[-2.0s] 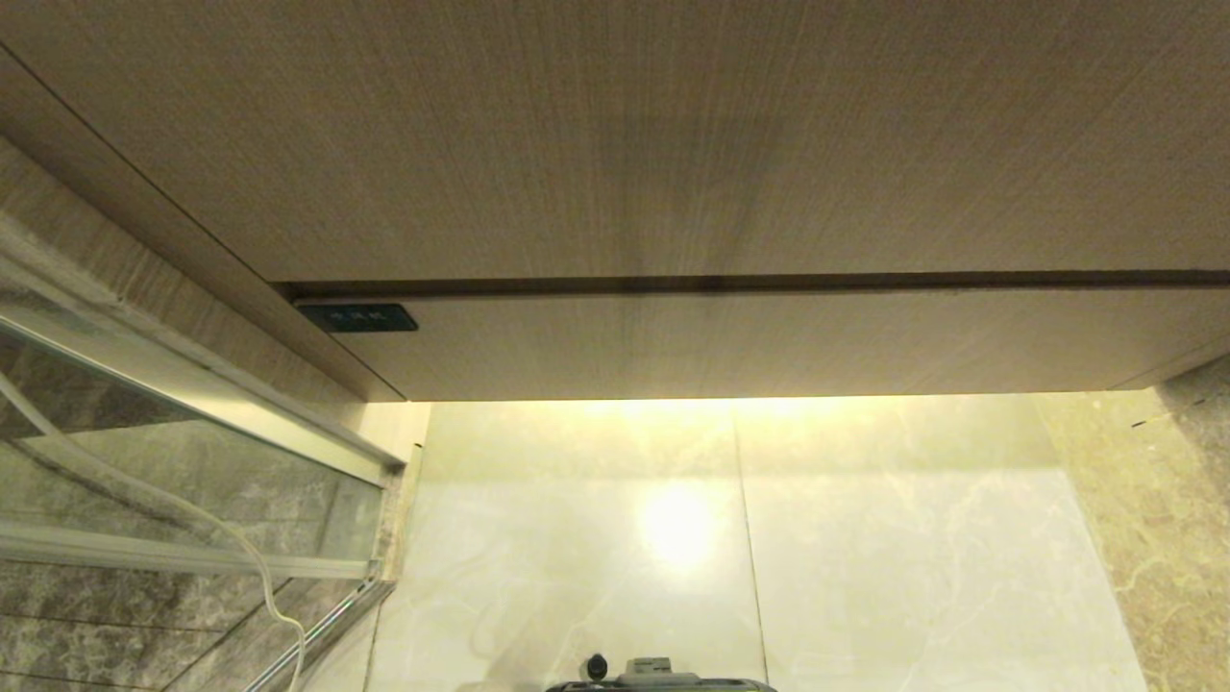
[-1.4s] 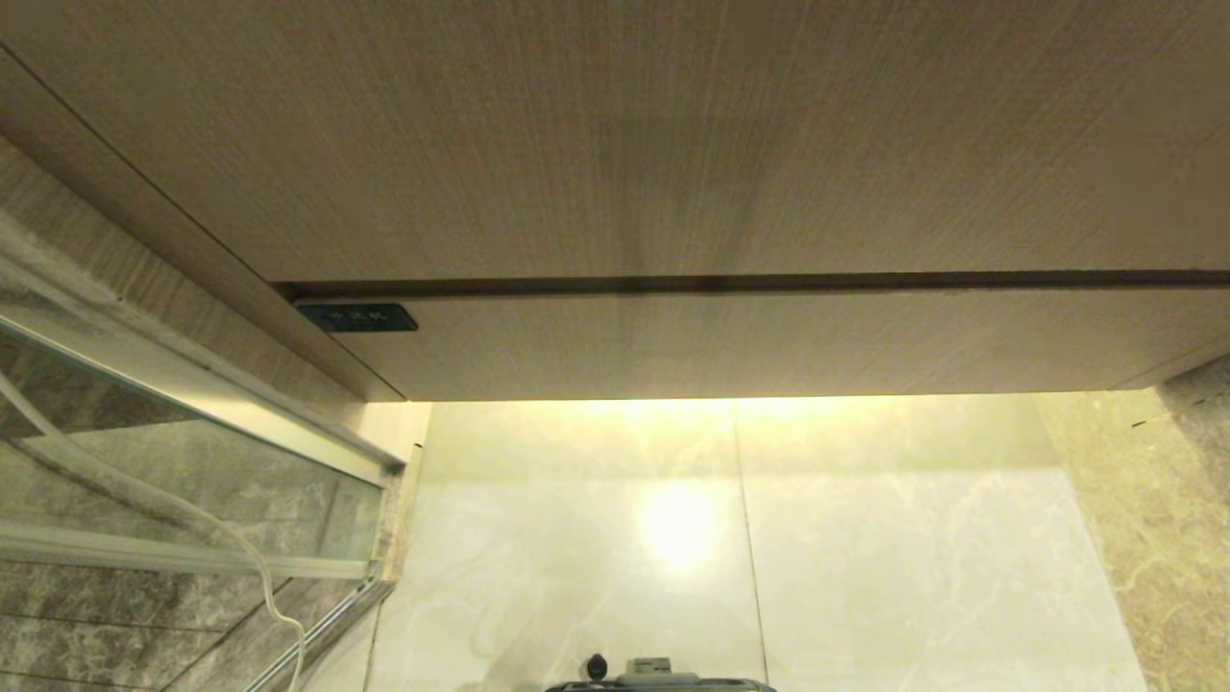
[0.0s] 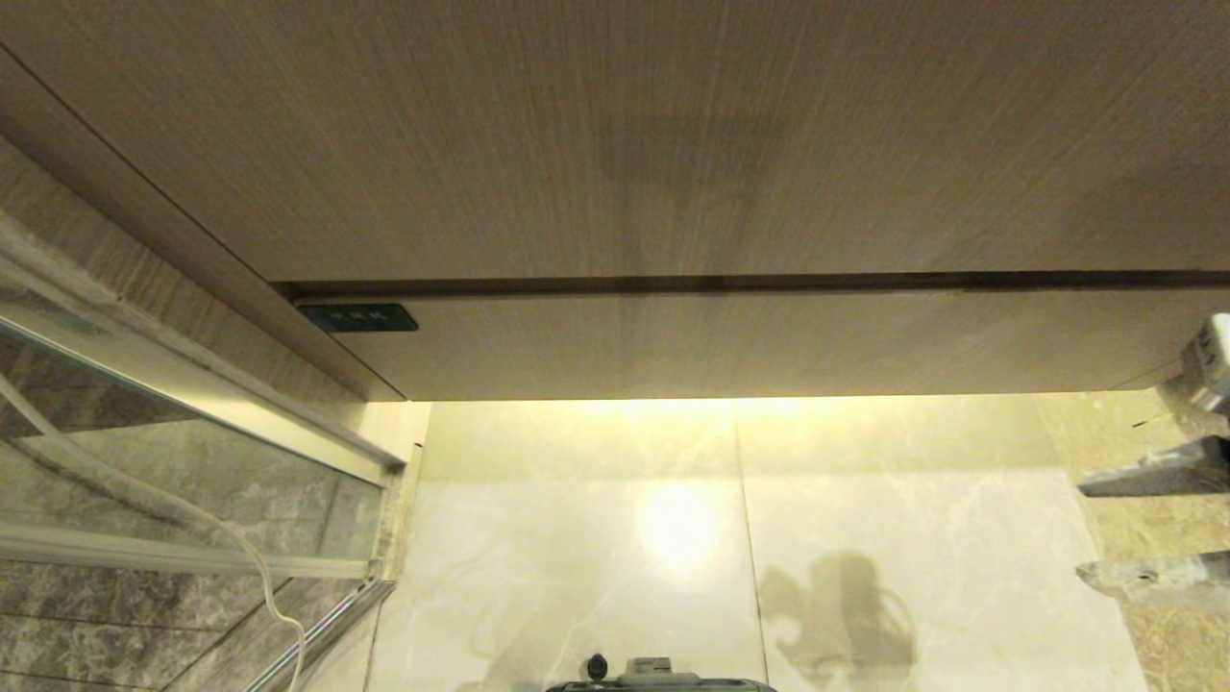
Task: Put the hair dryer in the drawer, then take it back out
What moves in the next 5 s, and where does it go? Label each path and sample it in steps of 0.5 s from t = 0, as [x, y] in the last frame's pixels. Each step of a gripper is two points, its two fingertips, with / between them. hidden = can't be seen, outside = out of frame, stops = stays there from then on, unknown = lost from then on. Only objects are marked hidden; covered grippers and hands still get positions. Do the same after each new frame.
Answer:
wooden drawer: [769, 334] [769, 334] [769, 334] [769, 334] [769, 334] [769, 334] [769, 334] [769, 334] [769, 334] [769, 341] [769, 371]
robot's right gripper: [1078, 572]/[1079, 484] [918, 514]/[916, 393] [925, 473]/[922, 351] [957, 440]/[954, 323] [950, 420]/[968, 307] [938, 421]/[966, 308] [932, 404]/[971, 292] [920, 391]/[963, 283] [897, 374]/[941, 274] [890, 400]/[924, 304] [918, 469]/[939, 371]

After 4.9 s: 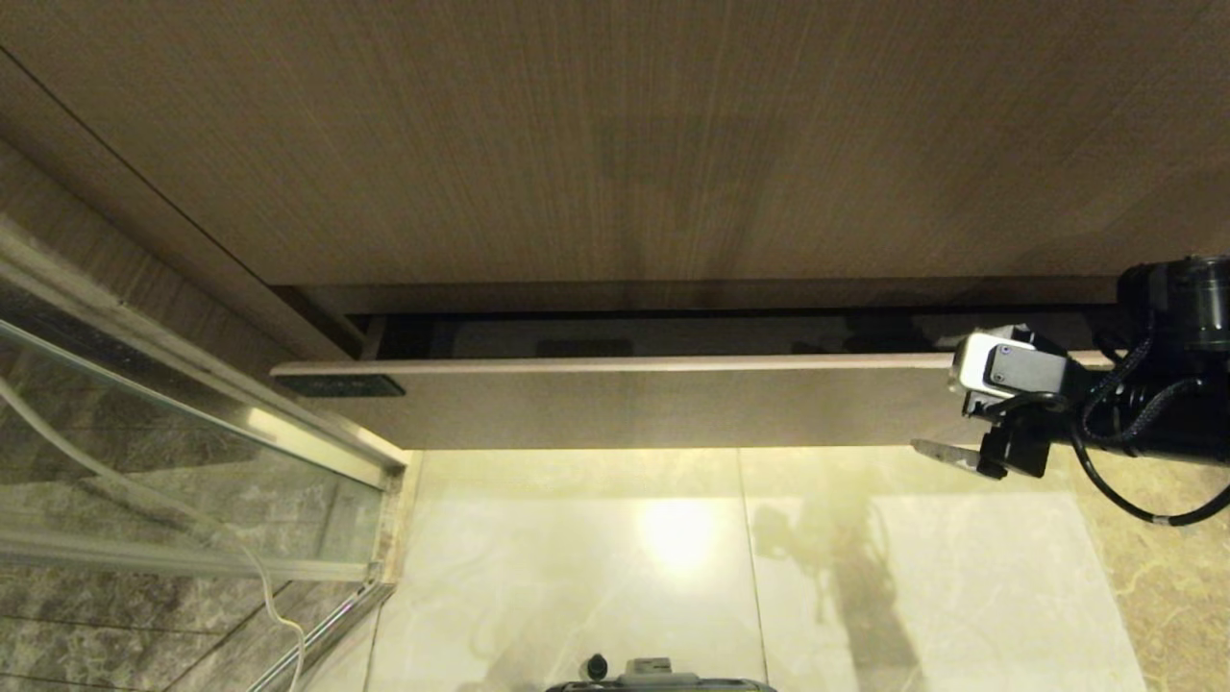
wooden drawer: [769, 369] [769, 387] [769, 406] [769, 440] [769, 419] [769, 382] [769, 368] [769, 369] [769, 380] [769, 398] [769, 419]
robot's right gripper: [916, 464]/[938, 366] [935, 489]/[955, 389] [984, 542]/[1014, 433] [1035, 596]/[1083, 504] [1078, 495]/[1105, 453] [1112, 492]/[1113, 490] [1134, 523]/[1136, 521] [1191, 617]/[1193, 615] outside outside outside

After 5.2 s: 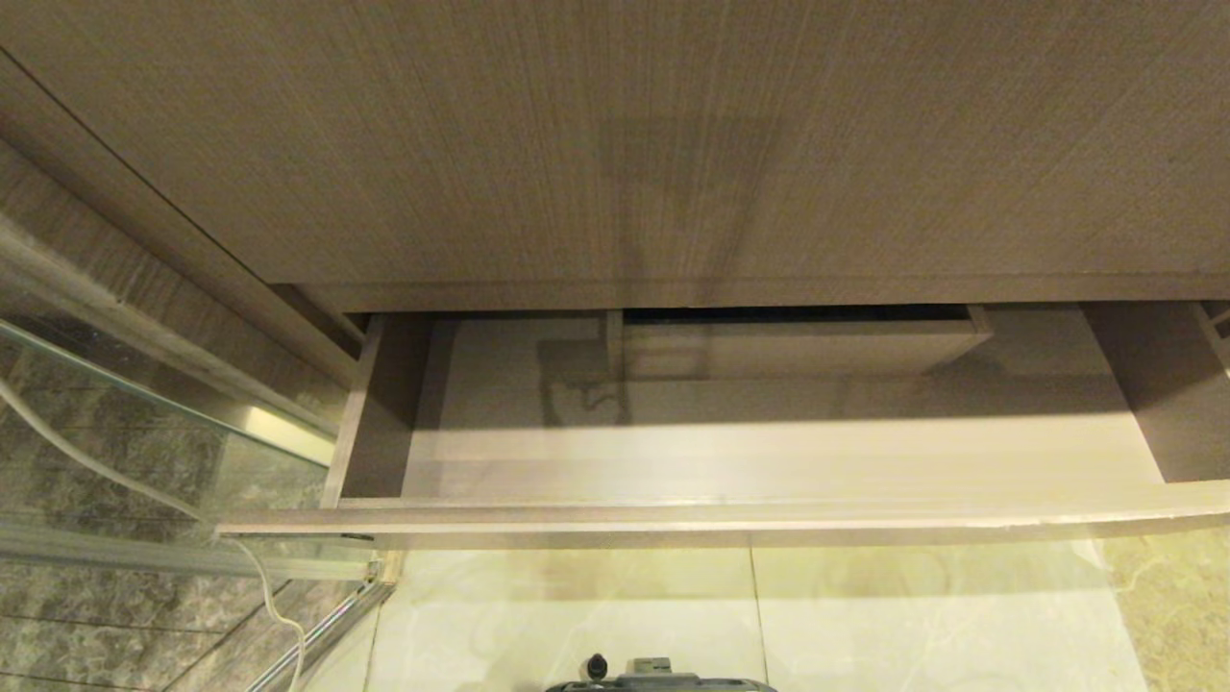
wooden drawer: [769, 431] [771, 467] [773, 500] [775, 514] [775, 515] [782, 519] [825, 536] [860, 540] [817, 531] [774, 521] [757, 516]

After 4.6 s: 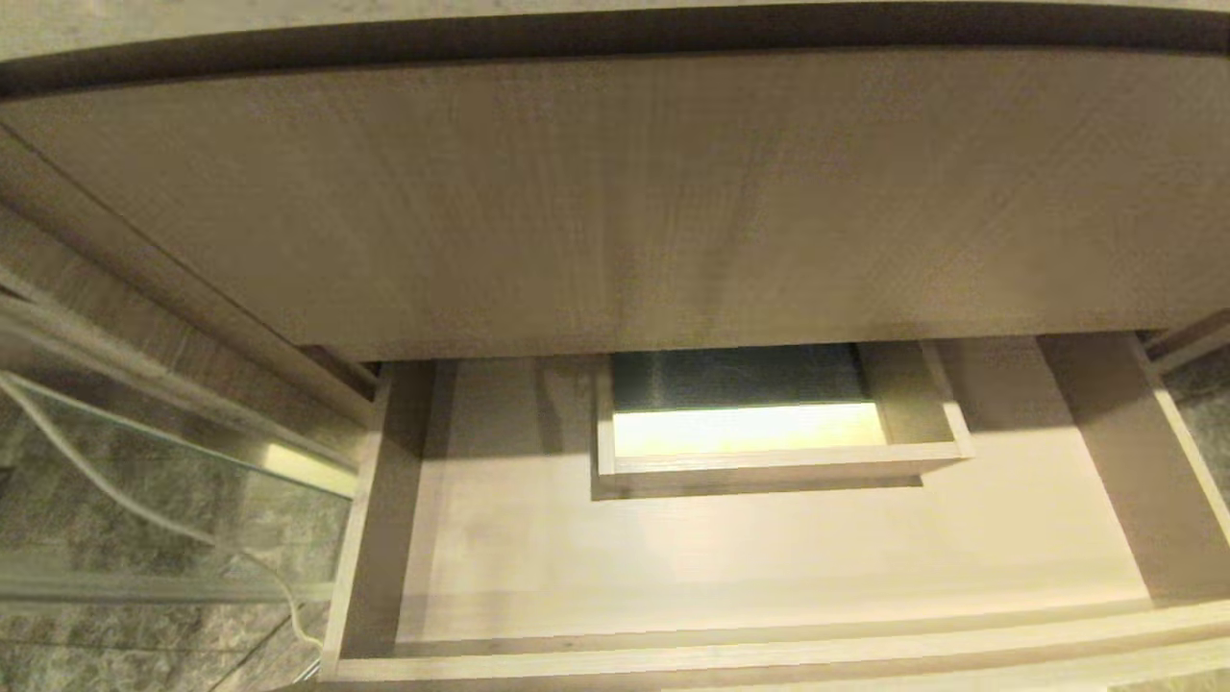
wooden drawer: [765, 519] [755, 515] [750, 513] [740, 518] [733, 525] [726, 533] [723, 538] [721, 546] [720, 553] [720, 568] [725, 611]
white hair dryer: hidden hidden hidden hidden hidden [1139, 60] [1094, 127] [1087, 152] [1081, 178] [1082, 208] [1118, 260]

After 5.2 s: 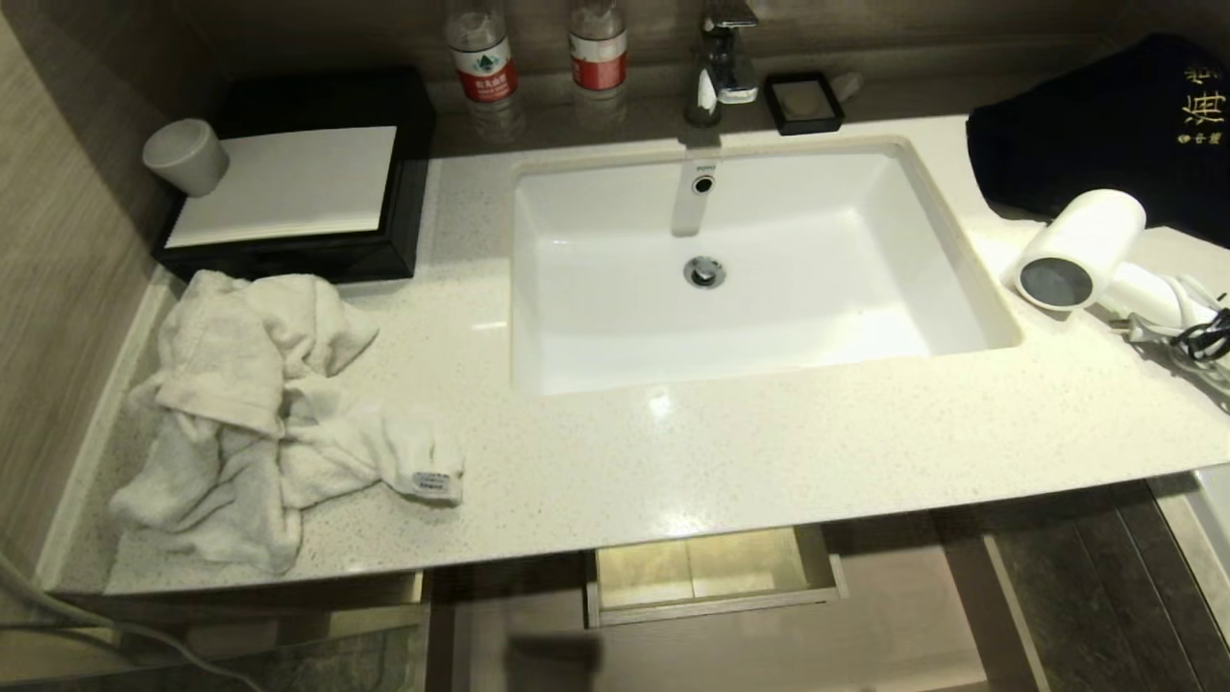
wooden drawer: [726, 630] [732, 654] stops
white hair dryer: [1134, 283] [1154, 316] [1161, 327] stops
robot's right gripper: outside outside outside outside outside outside [1198, 335]/outside [1210, 378]/outside [1197, 389]/outside [1167, 389]/[1205, 317] [1130, 379]/[1159, 319]

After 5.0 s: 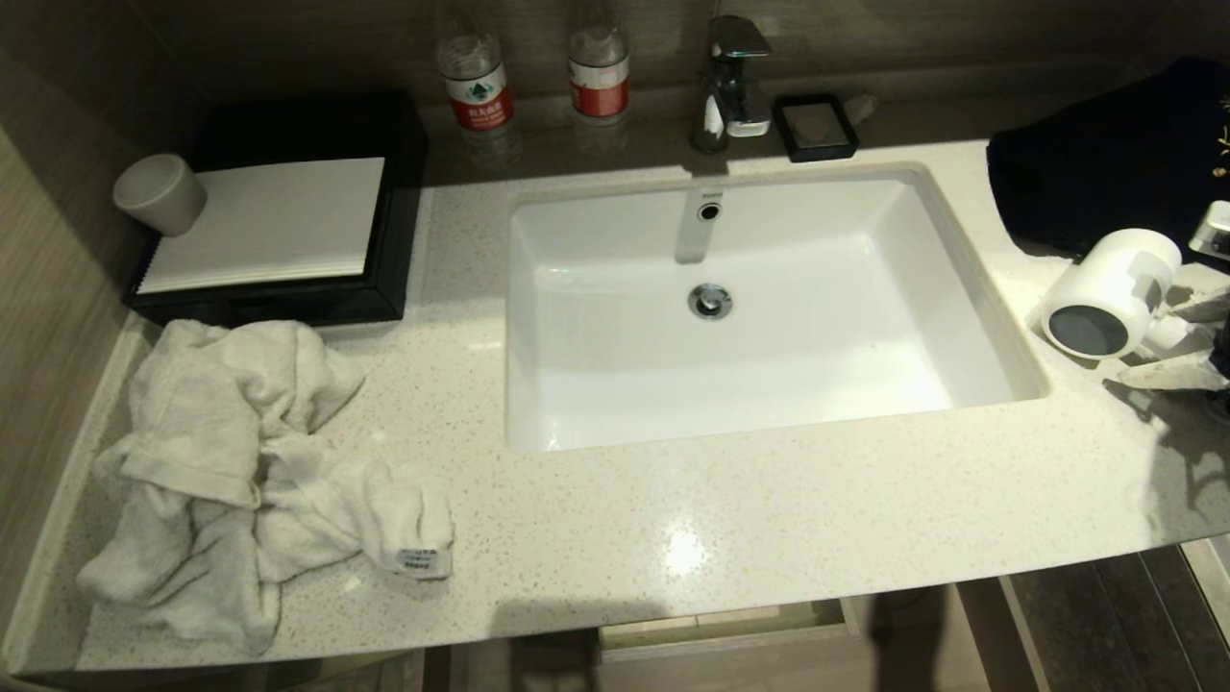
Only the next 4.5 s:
wooden drawer: [734, 661] [734, 661] [734, 661] [732, 649] [726, 612] [720, 573] [714, 533] [713, 511] [718, 507] [721, 503]
white hair dryer: [1161, 327] [1162, 327] [1184, 302] [1210, 287] [1219, 281] [1225, 299] [1226, 322] [1226, 326] [1226, 335] [1226, 348]
robot's right gripper: [1130, 379]/[1159, 319] [1128, 362]/[1140, 335] [1150, 337]/[1169, 316] [1188, 339]/[1212, 316] [1219, 303]/outside [1228, 355]/outside outside outside outside outside

